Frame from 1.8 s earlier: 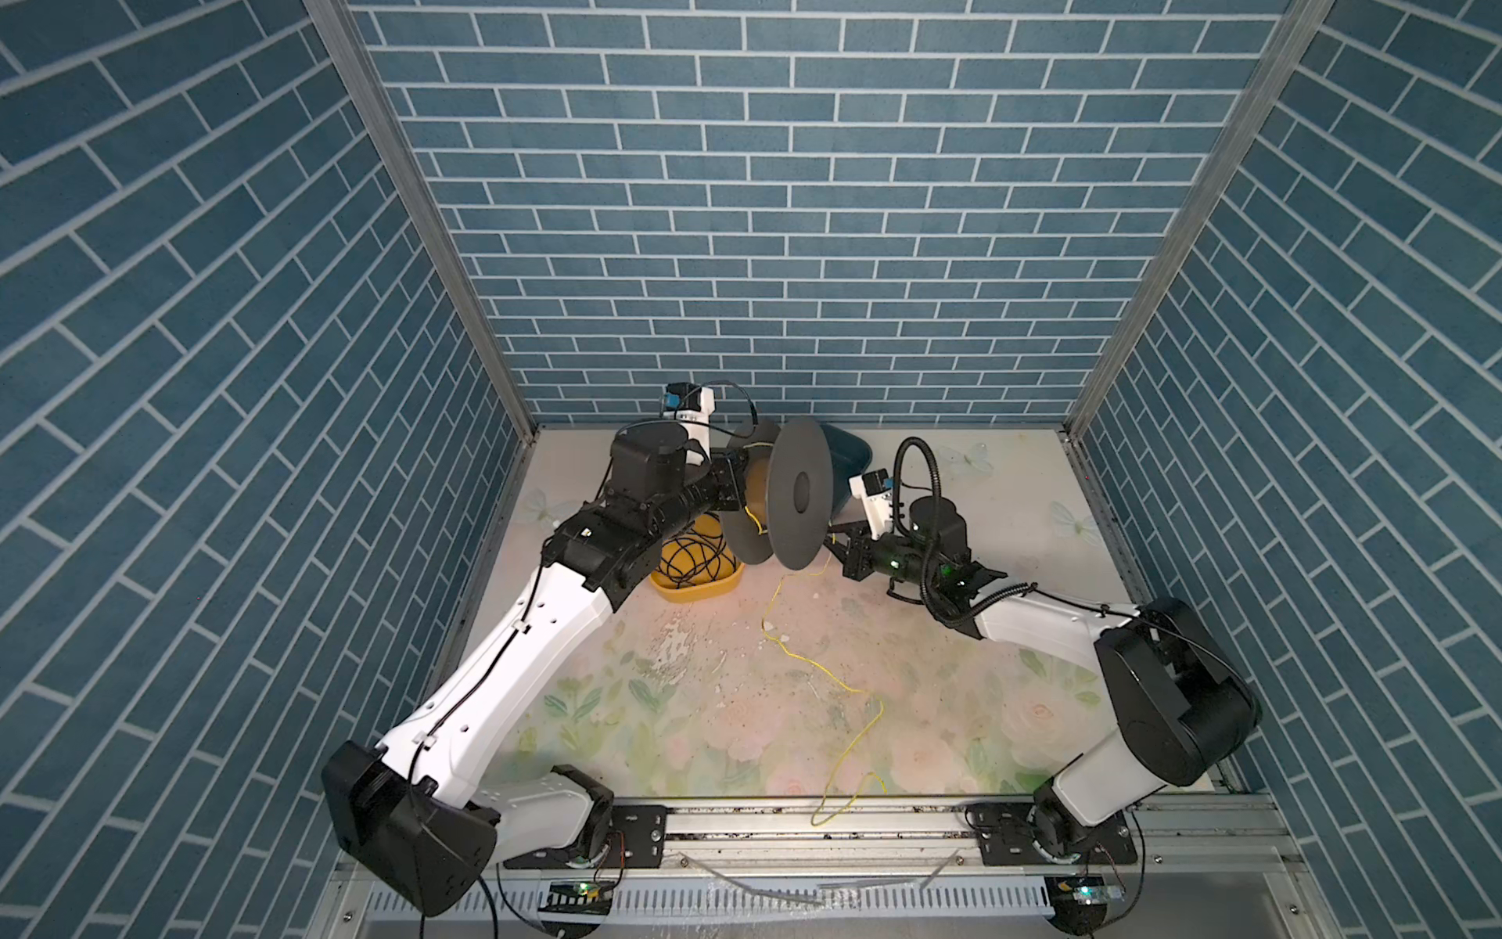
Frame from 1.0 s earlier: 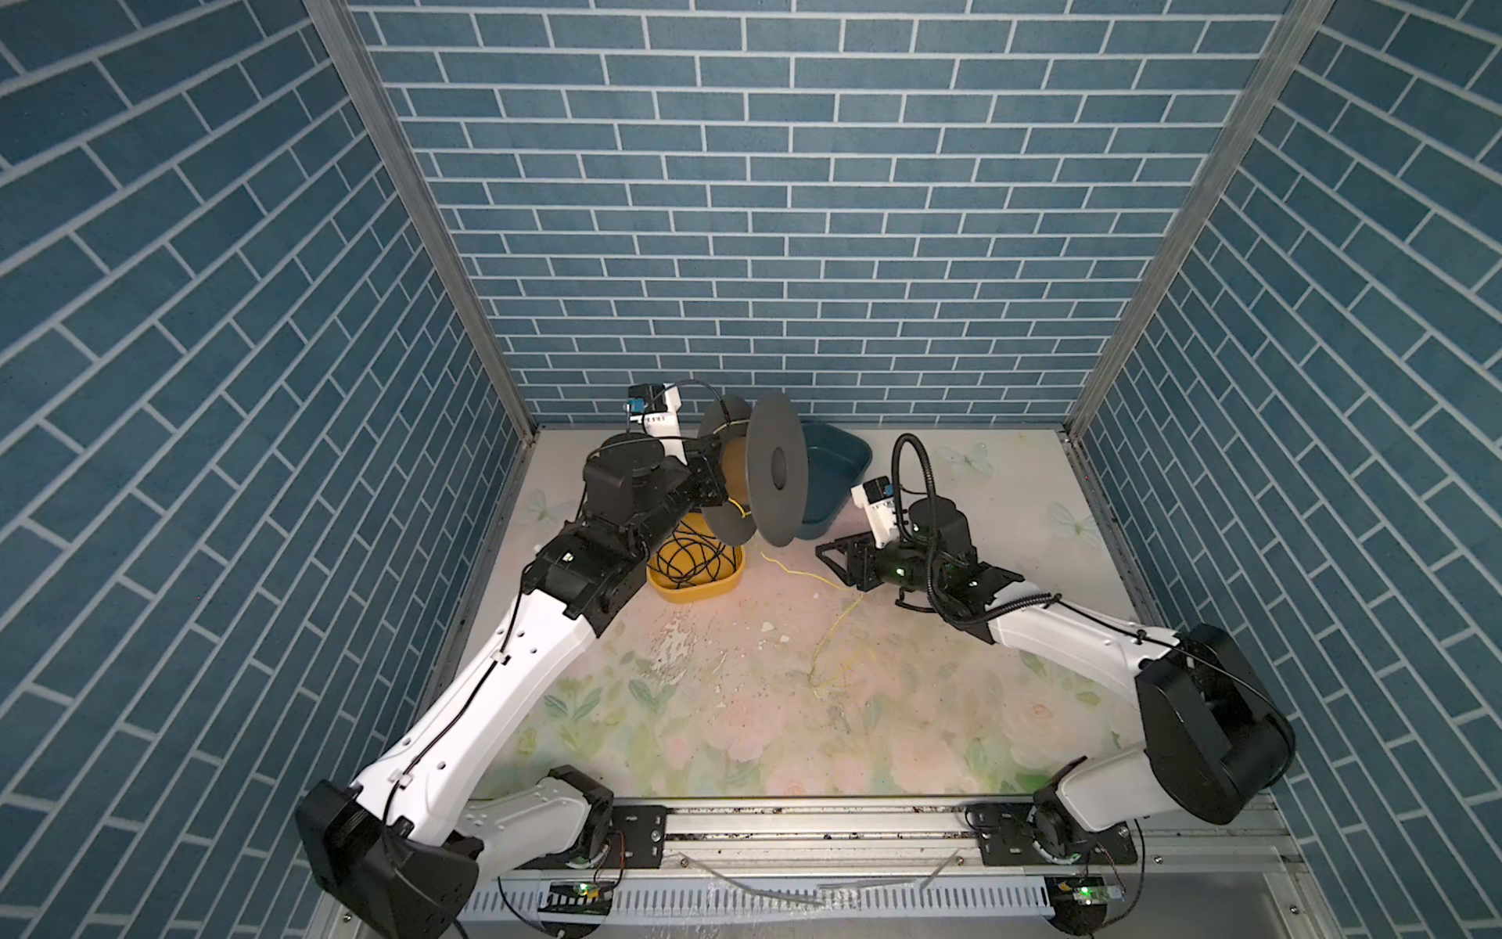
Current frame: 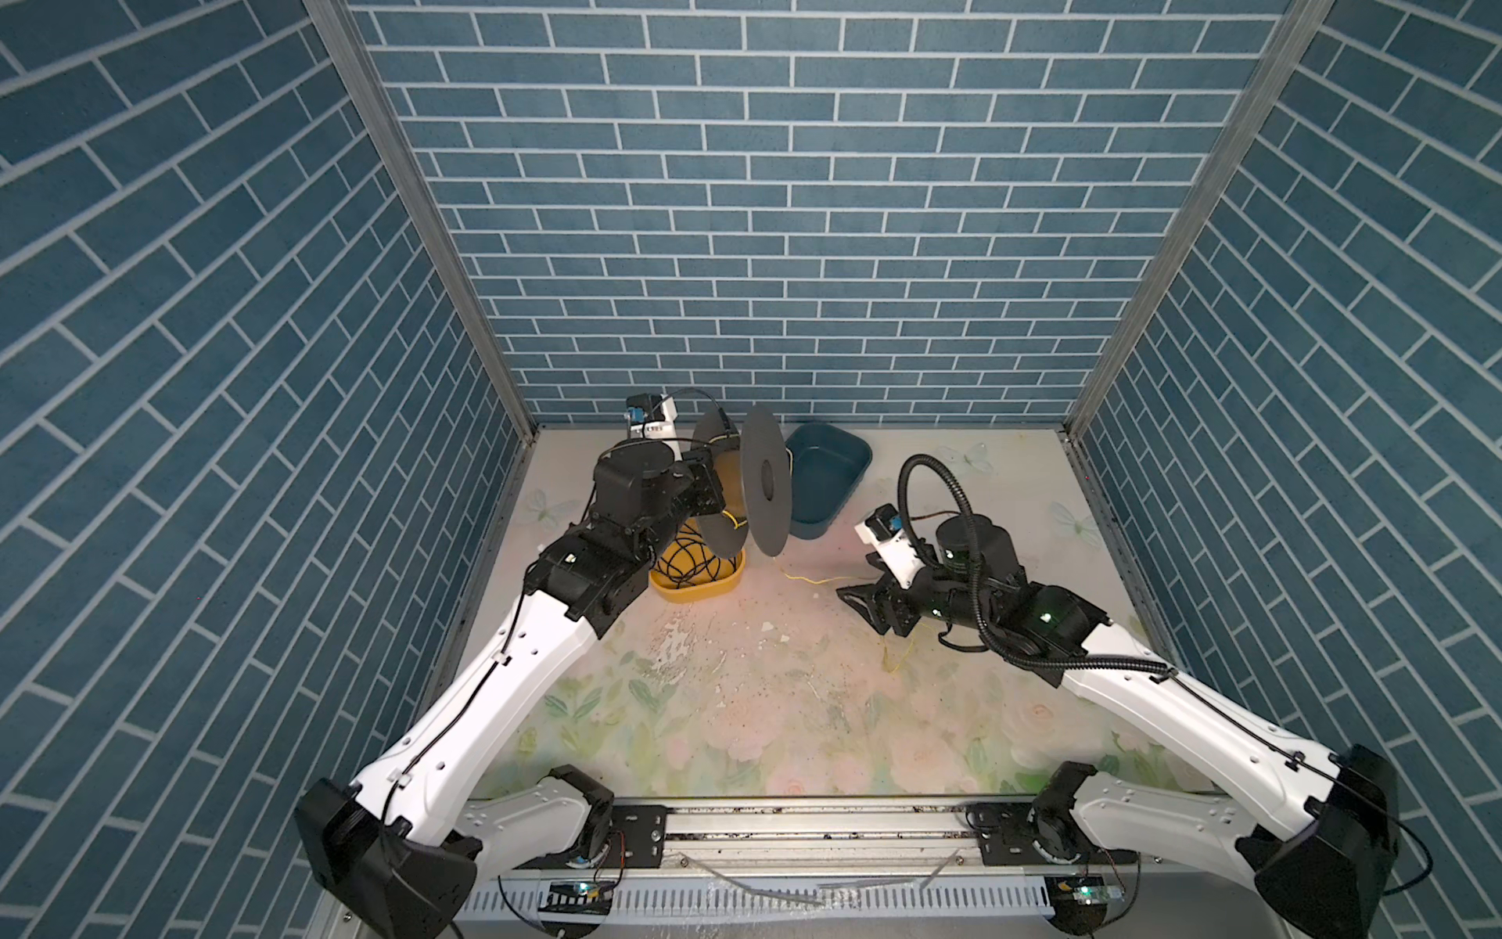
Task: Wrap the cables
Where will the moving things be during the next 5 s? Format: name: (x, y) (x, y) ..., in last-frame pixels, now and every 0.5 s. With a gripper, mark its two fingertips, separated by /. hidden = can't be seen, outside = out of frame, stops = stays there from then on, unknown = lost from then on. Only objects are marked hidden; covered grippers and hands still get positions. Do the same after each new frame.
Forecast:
grey cable spool: (744, 481) (746, 483) (743, 489) (740, 493) (743, 495) (733, 492) (723, 490) (725, 493) (741, 505) (762, 531) (775, 554)
yellow cable: (805, 577) (793, 577) (786, 576) (781, 576) (781, 580) (771, 581) (761, 582) (788, 597) (837, 598) (861, 577) (873, 579)
robot's left gripper: (707, 452)/(710, 452) (709, 454)/(712, 454) (707, 461)/(710, 461) (707, 463)/(711, 463) (714, 459)/(718, 458) (698, 449)/(701, 448) (683, 451)/(686, 450) (695, 459)/(698, 458) (723, 468)/(726, 468) (753, 491)/(756, 491) (773, 515)/(776, 516)
robot's right gripper: (838, 593)/(866, 562) (798, 602)/(816, 568) (794, 594)/(802, 577) (798, 579)/(804, 567) (798, 591)/(798, 589) (772, 625)/(772, 623) (753, 644)/(753, 643) (742, 593)/(742, 592) (777, 542)/(778, 540) (840, 489)/(841, 488) (873, 475)/(874, 474)

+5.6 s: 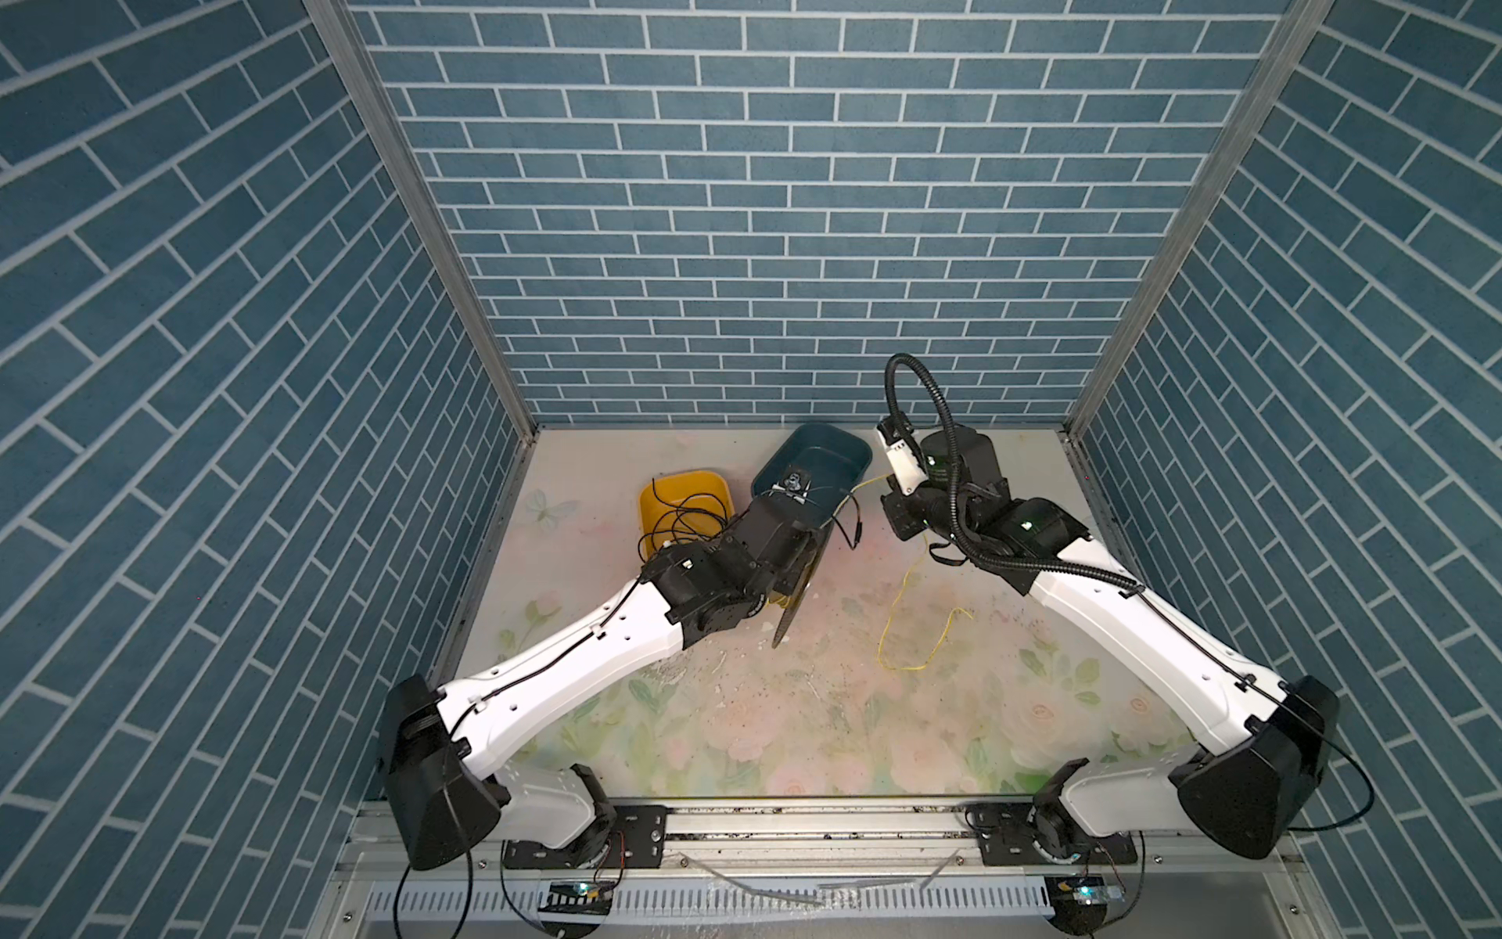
grey cable spool: (779, 570) (767, 580) (766, 585) (767, 587) (765, 581) (763, 575) (763, 567) (756, 542) (760, 542) (765, 545) (757, 555)
yellow cable: (878, 582) (854, 586) (838, 597) (826, 608) (830, 593) (824, 585) (787, 611) (792, 598) (791, 603) (798, 594) (802, 563)
robot's left gripper: (776, 531)/(780, 533) (770, 535)/(773, 537) (756, 540)/(759, 541) (753, 538)/(756, 539) (748, 532)/(752, 533) (746, 531)/(749, 531) (745, 527)/(749, 528) (736, 494)/(739, 494) stops
robot's right gripper: (893, 479)/(894, 478) (867, 508)/(868, 508) (844, 535)/(845, 535) (836, 543)/(836, 542) (849, 533)/(869, 526) (859, 559)/(883, 550) (857, 572)/(879, 564) (878, 599)/(904, 581) (849, 615)/(871, 592) (837, 595)/(847, 583) (859, 572)/(860, 571)

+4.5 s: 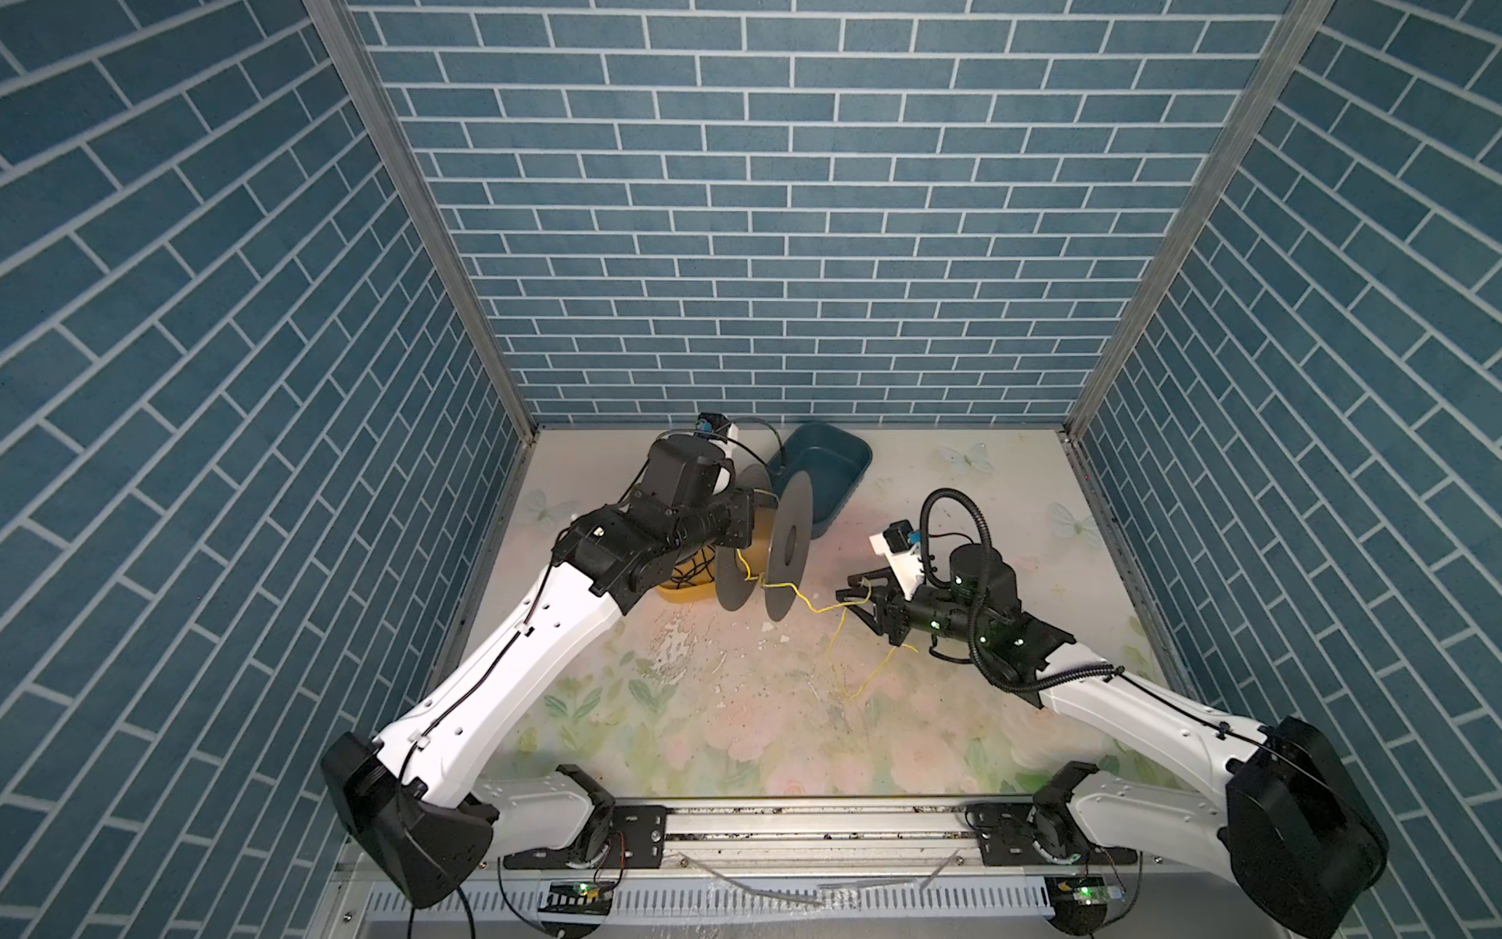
grey cable spool: (765, 545) (757, 555) (749, 572) (742, 603) (752, 579) (756, 521) (745, 483) (732, 457) (717, 448) (716, 455) (735, 476)
yellow cable: (798, 594) (802, 563) (806, 534) (812, 521) (818, 521) (821, 505) (802, 497) (775, 495) (744, 498) (734, 509) (743, 526)
robot's left gripper: (743, 498)/(747, 499) (734, 499)/(737, 500) (735, 526)/(739, 526) (732, 553)/(735, 554) (736, 540)/(739, 540) (719, 480)/(722, 480) (695, 445)/(696, 443) (678, 435)/(680, 433) (662, 436)/(663, 433) (672, 439)/(675, 437) (700, 451)/(703, 450)
robot's right gripper: (837, 595)/(847, 583) (859, 572)/(860, 571) (887, 494)/(888, 494) (900, 481)/(901, 481) (901, 504)/(902, 504) (895, 541)/(896, 540) (872, 547)/(873, 547) (843, 564)/(844, 564) (808, 573)/(809, 572) (761, 576)/(762, 575) (768, 557)/(769, 556)

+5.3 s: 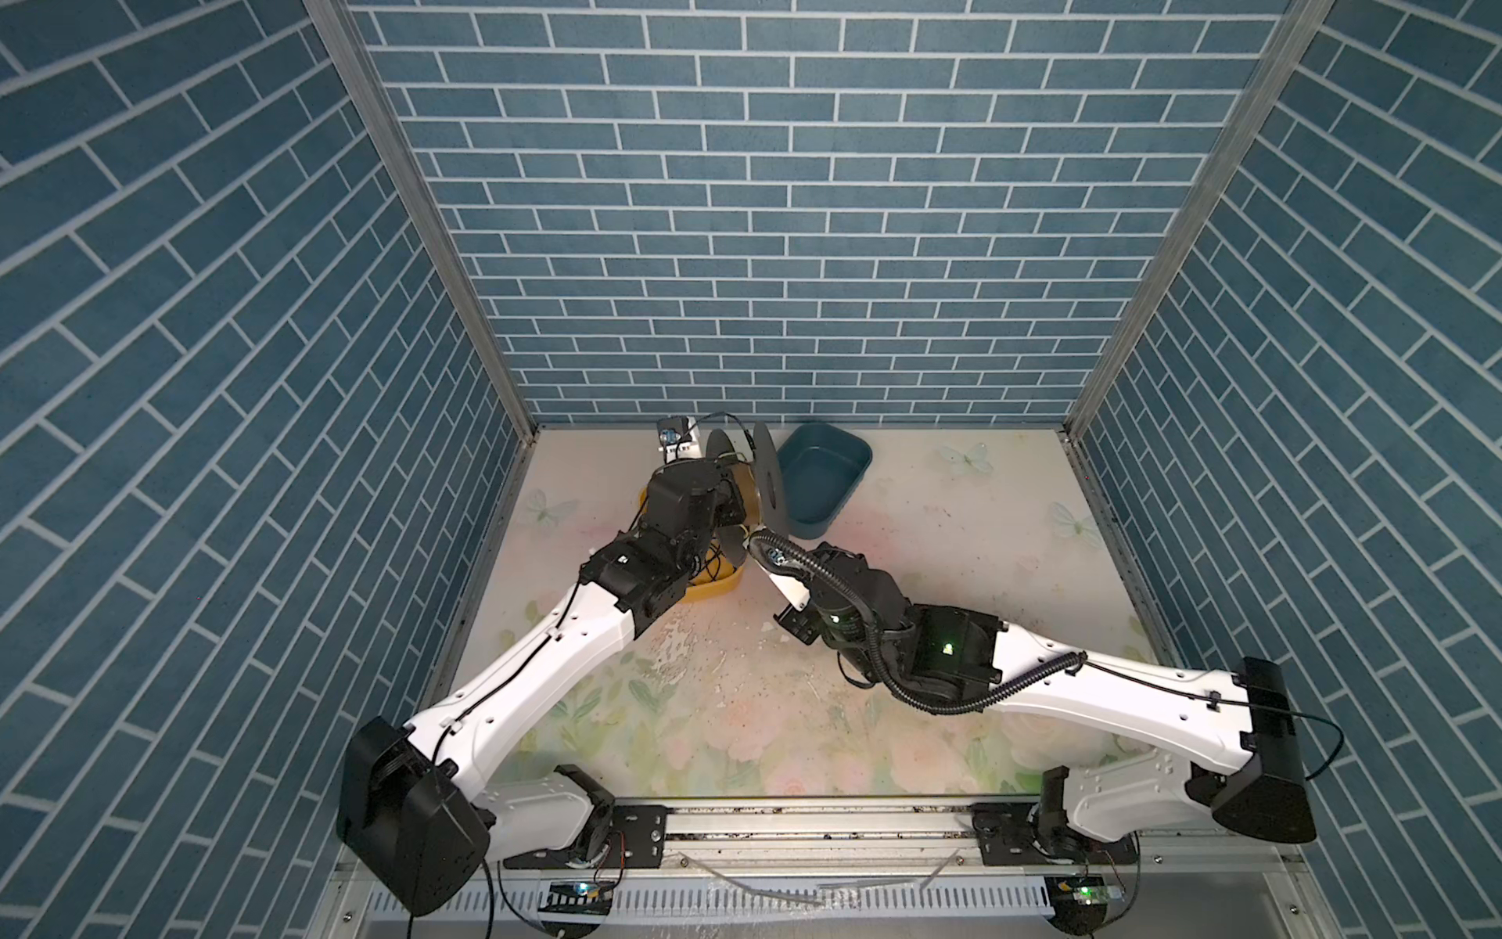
grey cable spool: (744, 486) (753, 533) (754, 567) (747, 580) (737, 582) (732, 584) (734, 585) (737, 588) (741, 594) stops
yellow cable: (749, 531) (774, 548) (788, 556) (796, 564) (807, 577) (790, 589) (780, 583) (782, 570) stops
robot's left gripper: (715, 468)/(718, 467) (729, 499)/(733, 499) (753, 521)/(757, 522) (750, 531)/(753, 532) (736, 530)/(740, 532) (731, 530)/(734, 532) (729, 531)/(733, 532) (730, 538)/(733, 539) (742, 547)/(746, 549) stops
robot's right gripper: (778, 555)/(779, 554) (805, 546)/(806, 545) (825, 526)/(826, 525) (825, 540)/(841, 523) (819, 578)/(844, 546) (817, 603)/(835, 575) (834, 603)/(837, 599) (856, 569)/(860, 565) (869, 520)/(874, 517) (862, 512)/(866, 509) (845, 517)/(849, 515)

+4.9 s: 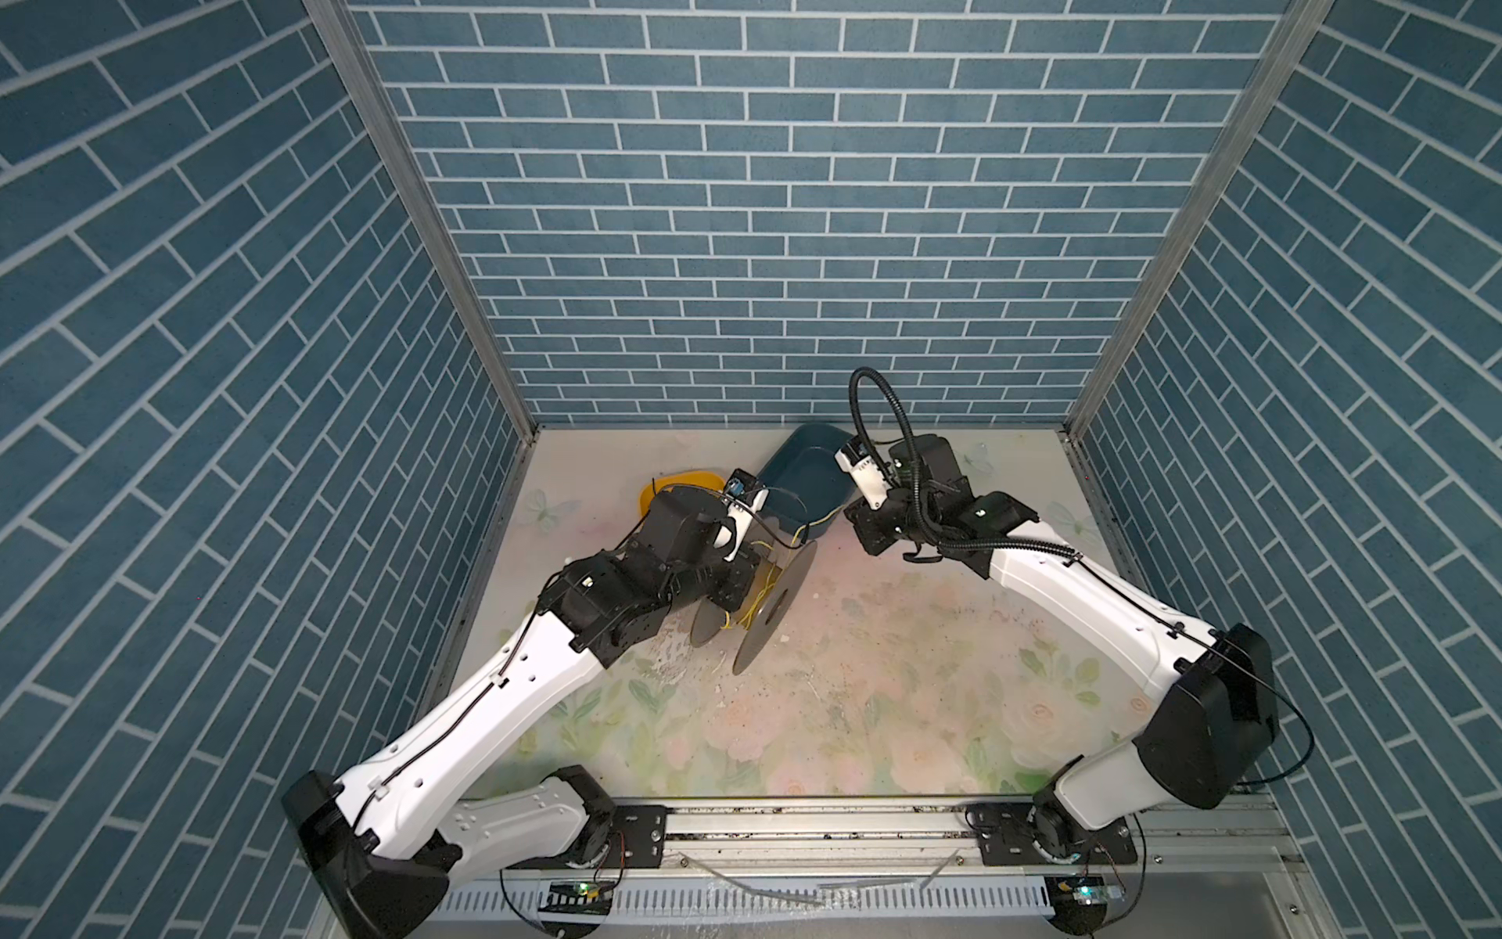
grey cable spool: (751, 601) (749, 592) (755, 568) (758, 552) (754, 544) (750, 544) (745, 543) (733, 523) (722, 504) stops
yellow cable: (789, 561) (763, 568) (758, 560) (757, 555) (778, 599) (792, 636) (795, 637) (797, 602) (792, 575) (779, 566) (763, 561)
robot's left gripper: (750, 550)/(753, 552) (735, 539)/(738, 540) (728, 512)/(731, 513) (724, 504)/(727, 503) (718, 500)/(720, 500) (715, 502)/(718, 502) (710, 504)/(713, 503) (696, 489)/(699, 488) (684, 469)/(687, 469) stops
robot's right gripper: (848, 512)/(852, 510) (831, 545)/(835, 543) (818, 570)/(821, 568) (809, 575)/(812, 573) (835, 566)/(846, 560) (849, 566)/(865, 558) (873, 578)/(902, 562) (875, 627)/(904, 608) (858, 649)/(877, 625) (824, 653)/(839, 629) (819, 647)/(820, 646)

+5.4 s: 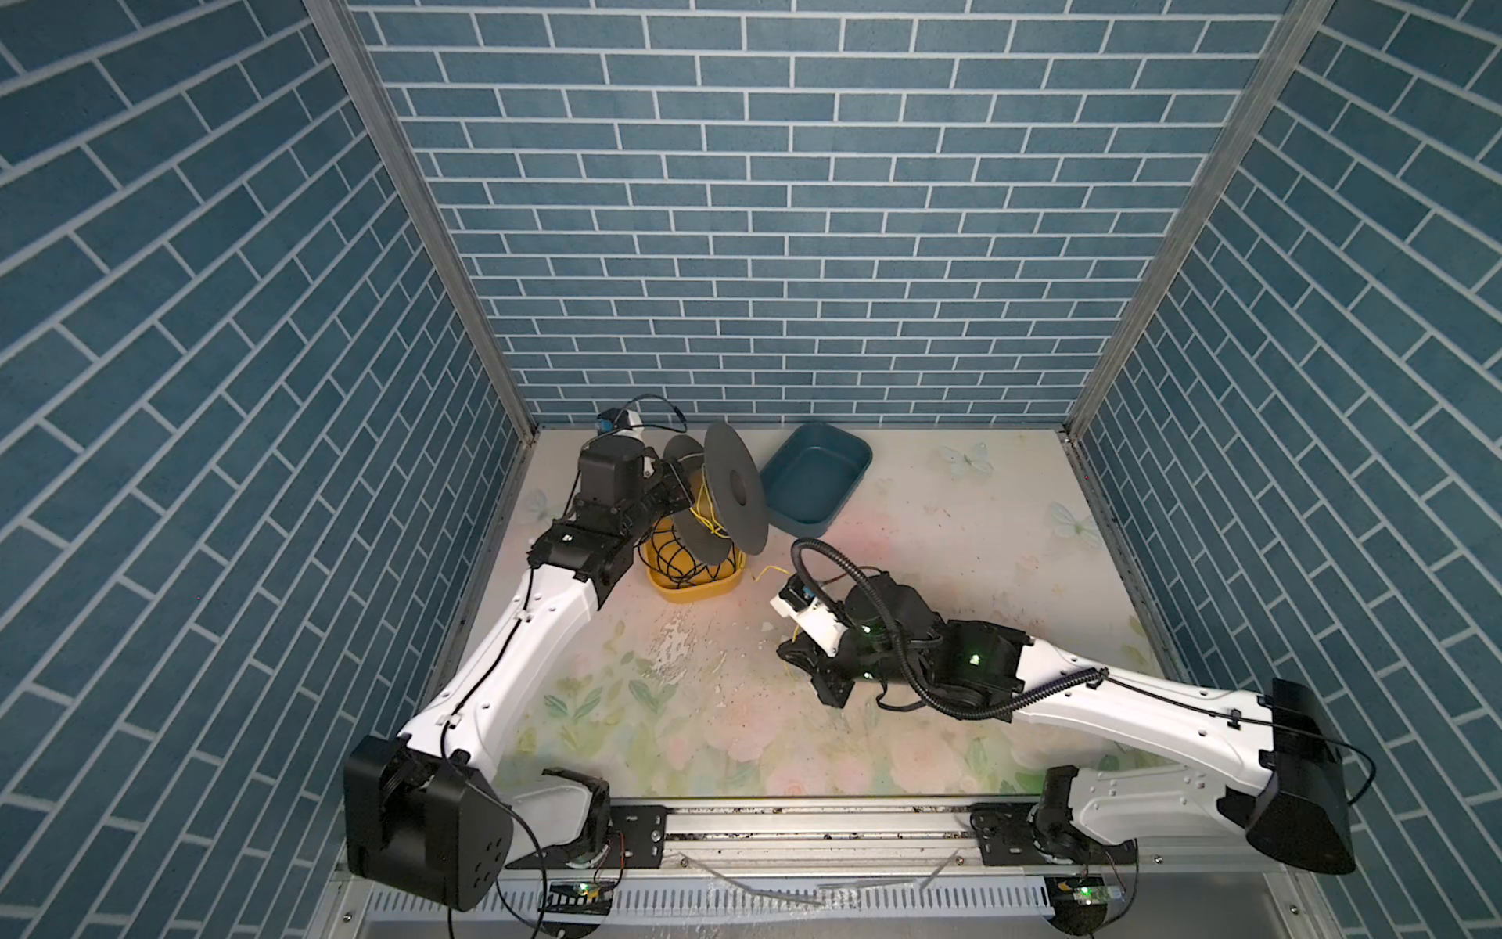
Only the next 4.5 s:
grey cable spool: (713, 495) (749, 529) (761, 565) (755, 590) (750, 600) (749, 592) (747, 567) (750, 527) (735, 508) (733, 505)
yellow cable: (751, 556) (763, 561) (773, 566) (777, 568) (777, 560) (761, 555) (749, 546) (751, 530) (735, 524) (726, 529)
robot's left gripper: (680, 468)/(682, 467) (727, 488)/(730, 487) (748, 524)/(751, 524) (753, 545)/(756, 546) (749, 555)/(752, 557) (736, 543)/(738, 544) (718, 523)/(720, 523) (705, 490)/(707, 489) (689, 483)/(691, 482) (681, 488)/(683, 487)
robot's right gripper: (779, 654)/(780, 653) (762, 611)/(763, 609) (805, 580)/(805, 578) (826, 553)/(826, 552) (854, 528)/(855, 527) (839, 541)/(840, 540) (831, 569)/(831, 568) (820, 586)/(821, 585) (785, 607)/(785, 606) (743, 611)/(744, 610)

